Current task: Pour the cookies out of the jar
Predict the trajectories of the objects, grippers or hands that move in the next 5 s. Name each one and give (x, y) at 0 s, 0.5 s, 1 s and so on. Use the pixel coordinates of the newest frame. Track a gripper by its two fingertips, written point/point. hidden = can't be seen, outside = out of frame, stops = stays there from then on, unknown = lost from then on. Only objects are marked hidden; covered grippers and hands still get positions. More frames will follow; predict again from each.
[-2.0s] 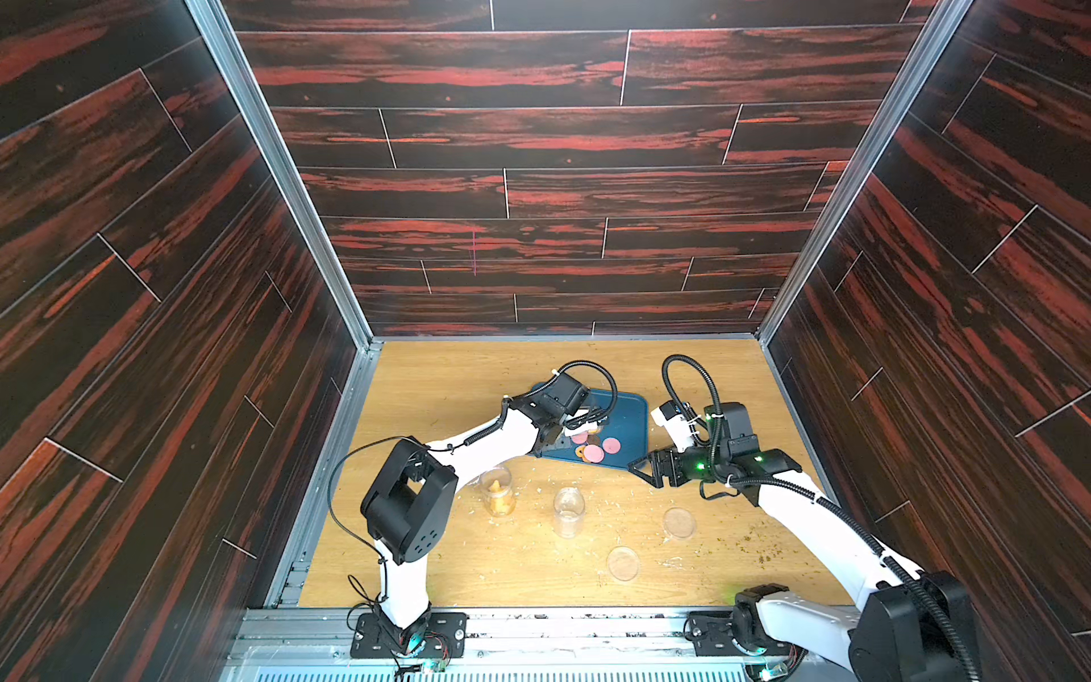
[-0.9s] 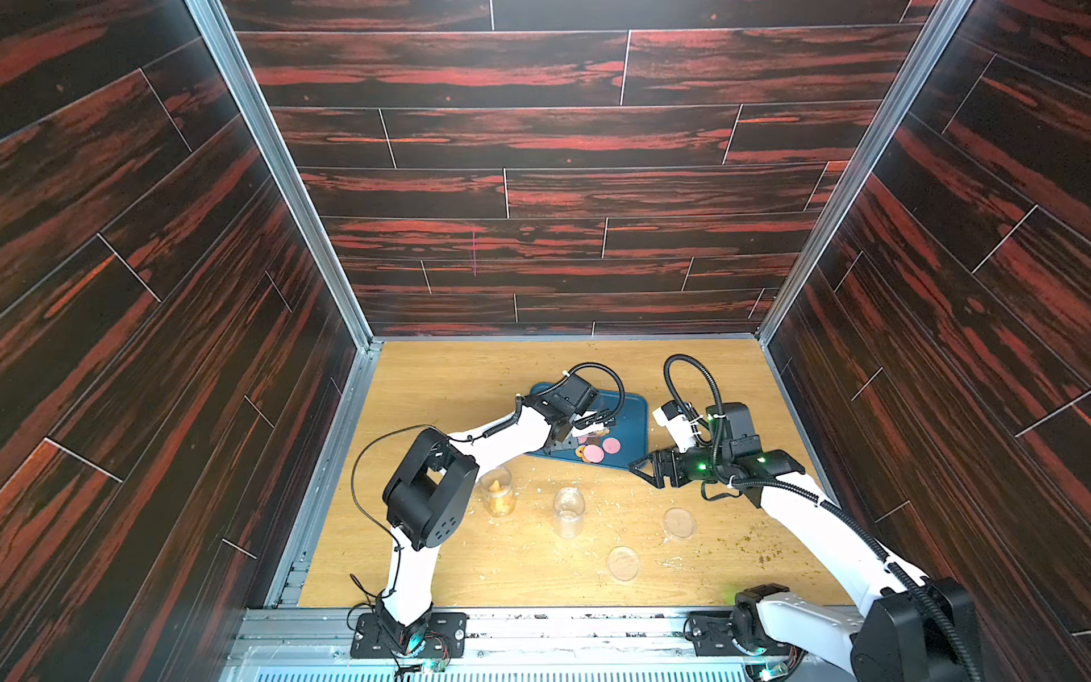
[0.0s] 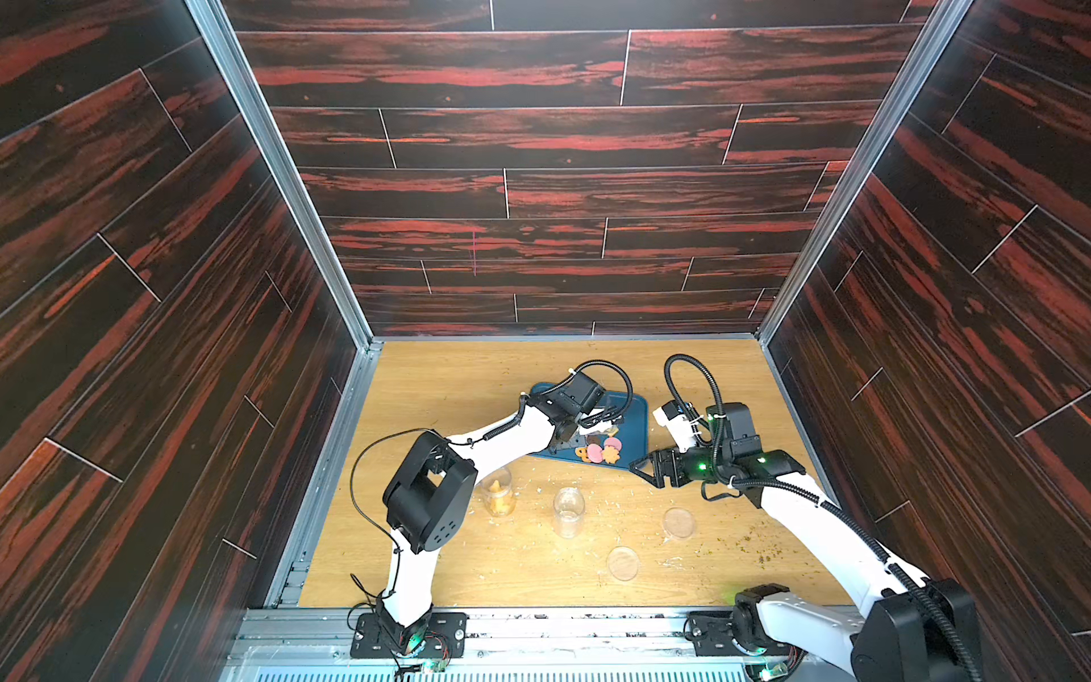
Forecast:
clear plastic jar: (590, 425) (590, 423) (587, 427) (584, 429) (584, 427) (585, 425) (583, 414) (568, 376) (568, 352) (579, 376) (584, 395)
robot's left gripper: (569, 410)/(573, 435) (569, 409)/(573, 435) (566, 412)/(569, 438) (566, 411)/(566, 437) (559, 416)/(560, 442) (561, 409)/(562, 435) (557, 407)/(560, 433) (553, 372)/(570, 394) (568, 361)/(584, 378) (579, 386)/(591, 411) (579, 402)/(589, 429)
robot's right gripper: (630, 466)/(652, 458) (630, 466)/(652, 458) (631, 466)/(653, 457) (630, 463)/(652, 455) (629, 462)/(650, 454) (628, 460)/(649, 453) (630, 455)/(652, 449) (641, 417)/(665, 419) (653, 362)/(678, 371) (625, 343)/(648, 352) (601, 368)/(630, 376)

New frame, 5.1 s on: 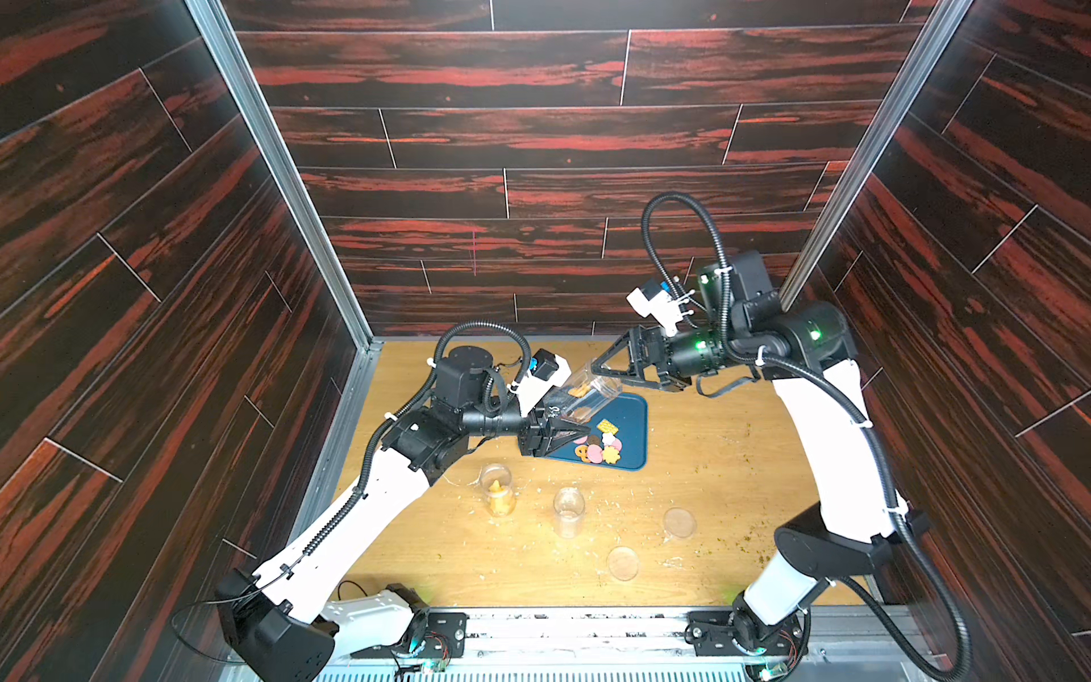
clear plastic jar: (585, 399) (586, 406) (586, 409) (585, 411) (584, 413) (579, 422) (627, 431) (670, 448) (697, 469) stops
robot's left gripper: (578, 403)/(589, 430) (577, 408)/(588, 436) (577, 408)/(587, 437) (576, 409)/(586, 438) (570, 401)/(587, 445) (559, 399)/(579, 448) (528, 395)/(555, 442) (511, 380)/(548, 410) (497, 385)/(538, 404) stops
robot's right gripper: (597, 369)/(626, 378) (588, 378)/(611, 385) (583, 388)/(606, 396) (584, 393)/(603, 399) (583, 392)/(603, 399) (582, 402)/(604, 408) (625, 410)/(653, 417) (671, 438)/(702, 443) (687, 454)/(718, 459) (687, 458)/(718, 464) (683, 463)/(724, 471)

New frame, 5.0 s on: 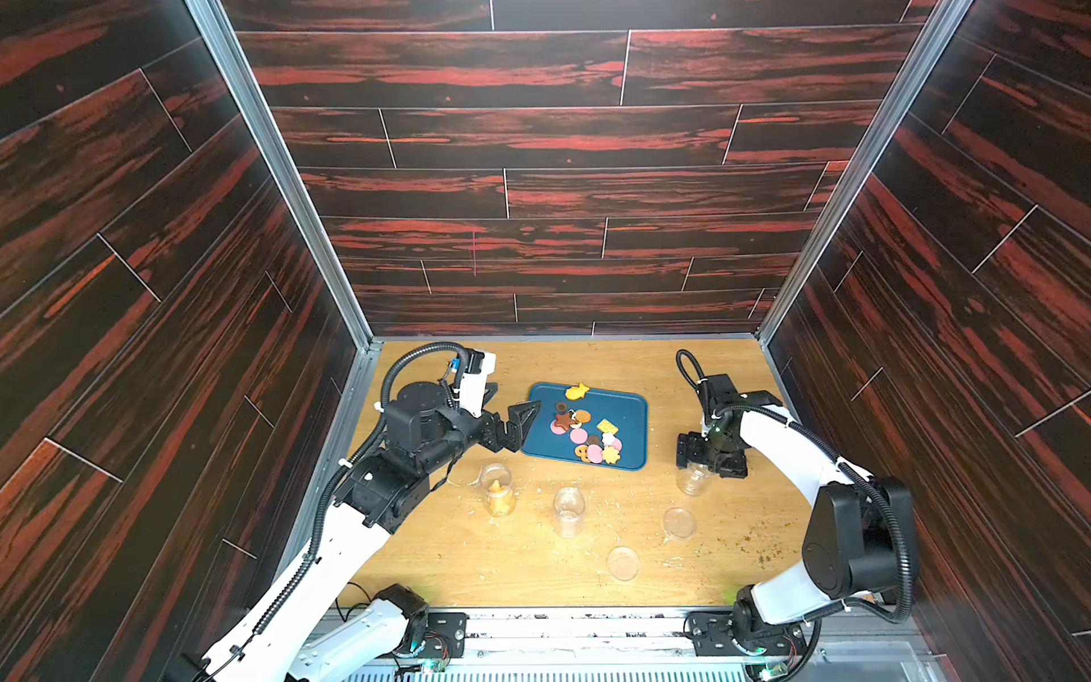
robot's left gripper: (497, 387)/(539, 404) (498, 386)/(539, 402) (493, 383)/(535, 398) (463, 401)/(509, 398) (448, 423)/(485, 401) (451, 429)/(484, 403) (419, 463)/(454, 435) (384, 492)/(421, 458) (358, 512)/(397, 477) stops
robot's right gripper: (683, 463)/(723, 471) (685, 433)/(730, 442) (704, 368)/(752, 383) (676, 349)/(713, 364) (624, 362)/(656, 373) (587, 406)/(623, 409) (541, 438)/(577, 428) (503, 500)/(540, 474) (473, 486)/(512, 459) stops

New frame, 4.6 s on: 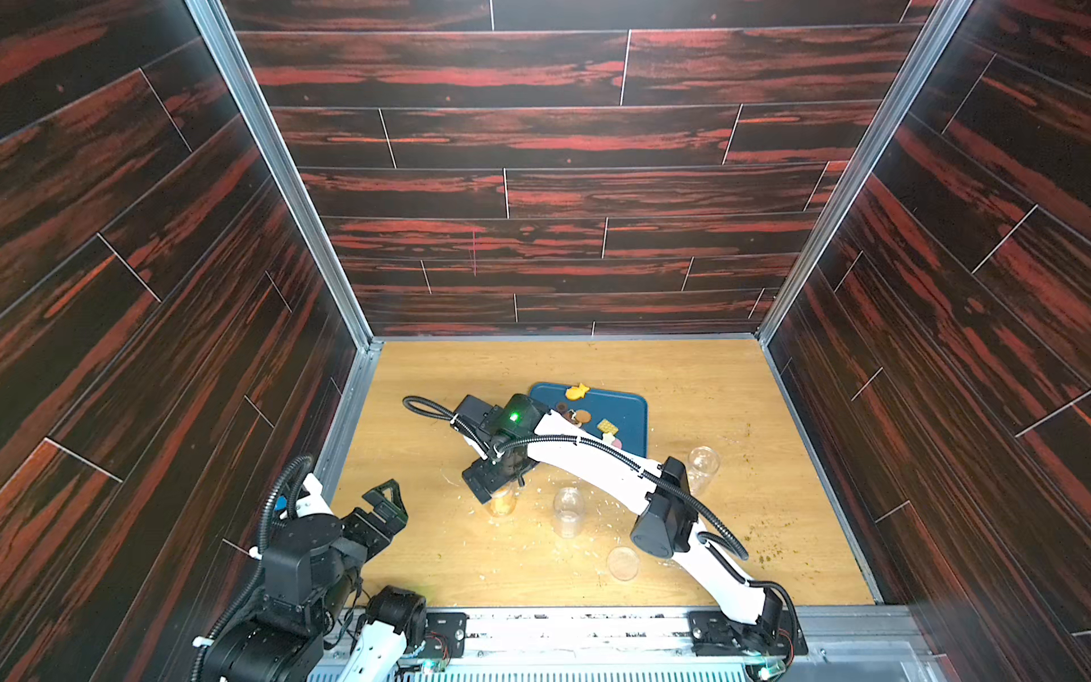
clear jar with yellow cookies: (498, 491) (498, 491) (498, 491) (501, 491) (503, 484) (526, 457) (567, 435) (578, 434) (565, 429) (553, 430) (546, 436)
robot's left gripper: (353, 517)/(396, 484) (353, 517)/(396, 484) (353, 517)/(396, 484) (354, 517)/(397, 484) (355, 517)/(398, 484) (377, 493)/(420, 465) (435, 468)/(476, 456) (462, 440)/(500, 455) (498, 440)/(524, 486) (517, 430)/(536, 480) (524, 427)/(542, 478)
robot's right gripper: (476, 490)/(512, 465) (480, 490)/(512, 468) (482, 492)/(512, 471) (485, 490)/(510, 472) (489, 484)/(514, 466) (509, 443)/(536, 432) (566, 425)/(592, 426) (587, 420)/(610, 428) (580, 414)/(602, 422) (558, 422)/(579, 428) (550, 434)/(569, 439)

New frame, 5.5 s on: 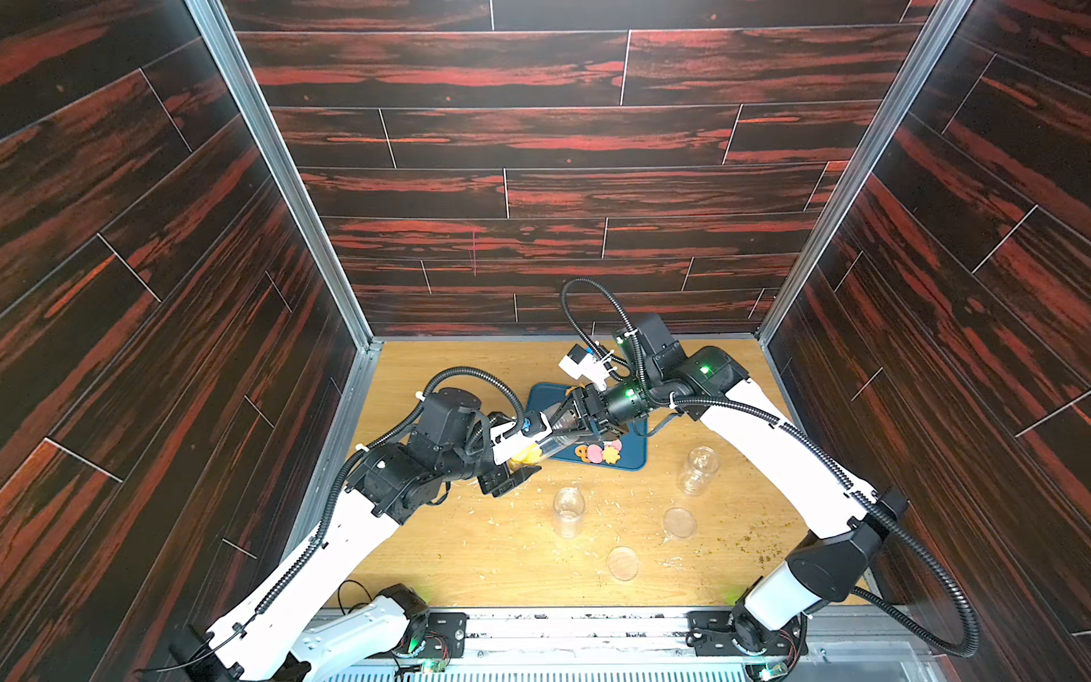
clear jar with yellow cookies: (539, 442) (537, 442) (534, 444) (529, 448) (526, 451) (525, 452) (525, 452) (527, 455) (528, 457) (511, 446) (489, 433)
robot's left gripper: (523, 431)/(538, 468) (521, 434)/(535, 468) (516, 437)/(531, 471) (512, 442)/(526, 476) (508, 446)/(523, 480) (508, 446)/(523, 479) (509, 450)/(523, 483) (511, 455)/(525, 488) (513, 454)/(526, 487) (500, 444)/(520, 474) (479, 433)/(507, 456)
robot's right gripper: (546, 434)/(564, 438) (544, 435)/(561, 439) (540, 433)/(562, 439) (542, 433)/(562, 439) (539, 438)/(558, 443) (538, 440)/(556, 445) (542, 445)/(558, 443) (547, 451)/(561, 439) (568, 428)/(584, 419) stops

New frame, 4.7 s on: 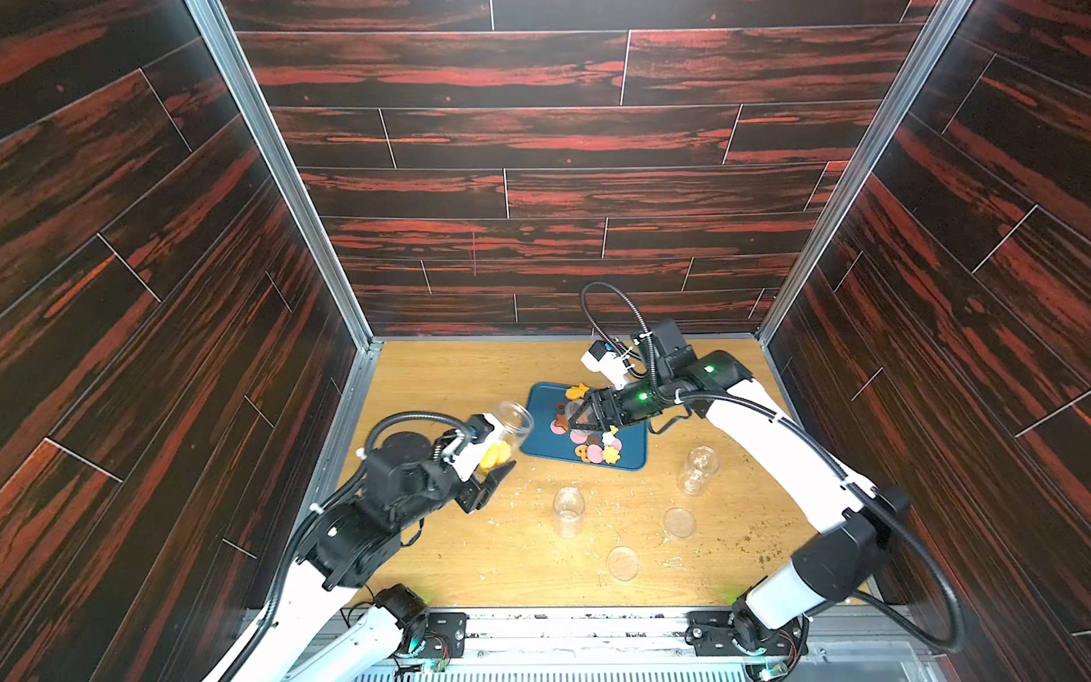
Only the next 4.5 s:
clear jar with yellow cookies: (501, 438) (481, 430) (461, 433) (451, 441) (443, 449) (441, 452) (439, 454) (438, 454) (448, 446) (458, 434)
clear round lid: (578, 414) (575, 414) (553, 441) (531, 462) (512, 478) stops
robot's left gripper: (489, 437)/(514, 464) (473, 433)/(503, 452) (459, 435)/(490, 451) (445, 449)/(477, 464) (438, 454)/(470, 470) (435, 458)/(468, 474) (435, 458)/(467, 473) (433, 457)/(465, 473) (442, 454)/(474, 469) (453, 441)/(485, 453)
robot's right gripper: (572, 423)/(590, 419) (568, 422)/(590, 422) (543, 441)/(566, 441) (510, 466)/(533, 459) (510, 483)/(533, 475) (506, 484)/(534, 474) (504, 478)/(532, 468) (513, 439)/(542, 435) (532, 401)/(563, 399) (577, 378)/(610, 377)

